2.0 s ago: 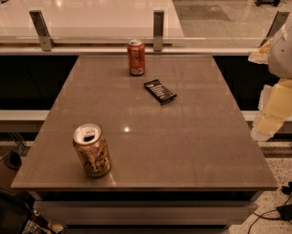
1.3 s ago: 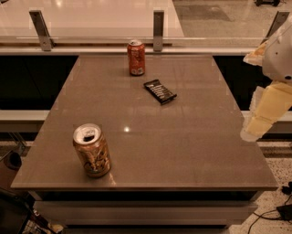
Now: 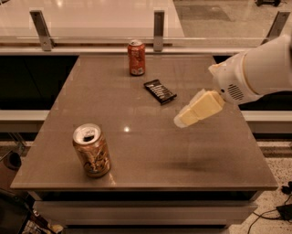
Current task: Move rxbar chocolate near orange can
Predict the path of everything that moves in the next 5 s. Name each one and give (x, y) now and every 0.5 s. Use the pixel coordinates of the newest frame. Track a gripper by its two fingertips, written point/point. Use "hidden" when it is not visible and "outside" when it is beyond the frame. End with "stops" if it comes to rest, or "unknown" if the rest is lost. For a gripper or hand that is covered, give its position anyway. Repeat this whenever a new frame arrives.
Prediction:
white robot gripper with yellow fingers: (179, 123)/(178, 119) (163, 115)/(163, 112) (151, 112)/(151, 109) (143, 117)/(143, 113) (140, 116)/(140, 113) (138, 114)/(138, 110) (136, 110)/(136, 107) (136, 109)/(136, 106) (141, 104)/(149, 99) (149, 98)/(164, 92) (155, 95)/(167, 91)

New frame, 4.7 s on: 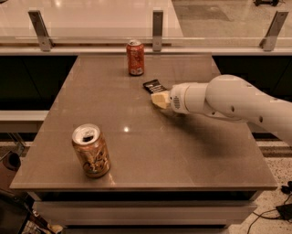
black rxbar chocolate bar: (160, 92) (161, 92) (162, 91) (162, 91) (162, 91) (162, 91) (162, 91) (162, 91) (162, 91) (162, 86) (167, 74)
white robot gripper with yellow fingers: (153, 96)/(167, 91) (156, 95)/(167, 91) (157, 94)/(167, 90) (157, 94)/(167, 90) (156, 94)/(167, 90) (156, 94)/(167, 90) (156, 94)/(167, 90) (156, 94)/(167, 90) (156, 94)/(167, 90) (156, 89)/(169, 84) (162, 78)/(175, 72)

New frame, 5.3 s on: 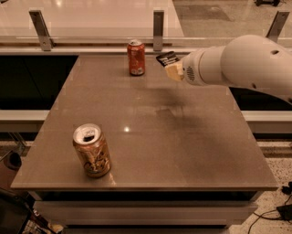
black rxbar chocolate bar: (172, 64) (181, 59) (190, 56) (190, 68) (190, 79) (188, 92) (182, 110) (170, 122) (156, 132) (145, 139) (138, 145)
white robot gripper with yellow fingers: (167, 68)/(180, 61) (178, 62)/(189, 55) (192, 58)/(200, 51) (192, 70)/(202, 62) (193, 82)/(204, 72) (192, 97)/(203, 85) (187, 117)/(197, 102) (175, 128)/(183, 113) (162, 138)/(168, 122) (150, 145)/(157, 128) (143, 151)/(151, 133)

